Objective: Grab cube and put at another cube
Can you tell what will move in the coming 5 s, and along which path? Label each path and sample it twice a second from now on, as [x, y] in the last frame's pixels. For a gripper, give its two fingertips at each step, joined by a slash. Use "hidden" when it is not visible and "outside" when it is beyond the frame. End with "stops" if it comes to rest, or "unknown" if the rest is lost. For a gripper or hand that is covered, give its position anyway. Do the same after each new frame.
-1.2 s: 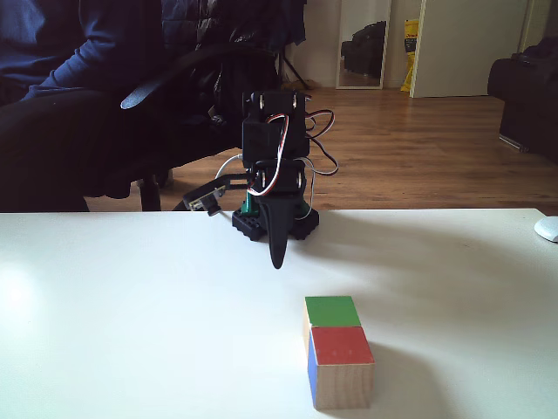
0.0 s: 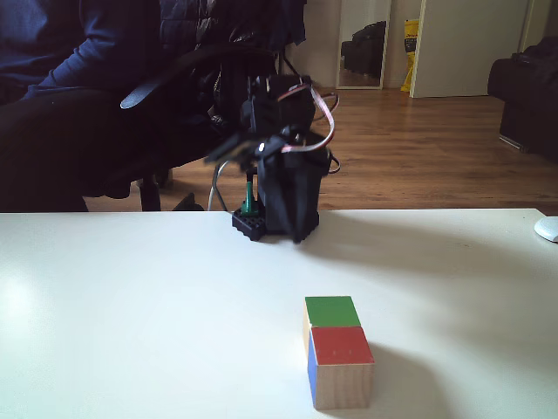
gripper: [298, 243]/[298, 243] [306, 218]/[313, 217] [290, 213]/[331, 212] [287, 226]/[362, 227] [289, 256]/[363, 256] [280, 280]/[357, 280] [296, 295]/[375, 294] [295, 310]/[372, 310] [301, 317]/[378, 317] [299, 340]/[346, 341] [302, 337]/[346, 340]

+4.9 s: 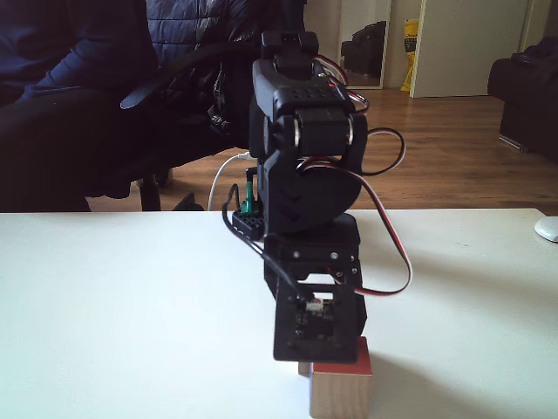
green-topped wooden cube: [326, 337] [341, 292] [353, 293] [347, 303] [335, 313] [323, 313] [327, 317] [335, 326] stops
gripper: [299, 342]/[343, 345] [316, 296]/[360, 299] [328, 280]/[376, 283] [323, 309]/[373, 314] [311, 309]/[362, 315] [295, 309]/[347, 316] [297, 312]/[353, 320] [307, 319]/[369, 329] [306, 294]/[370, 302] [311, 190]/[375, 189] [313, 101]/[345, 57]

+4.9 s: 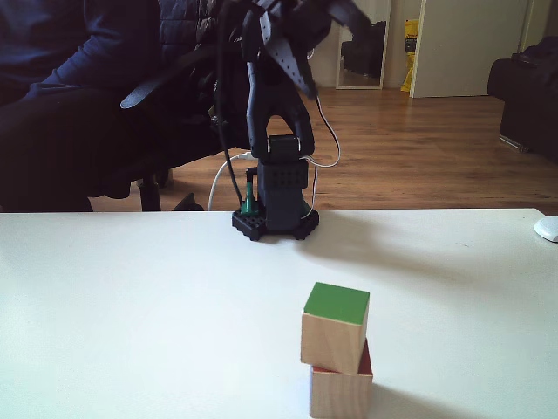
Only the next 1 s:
gripper: [317, 100]/[363, 58] [305, 169]/[313, 152] [292, 247]/[292, 247]

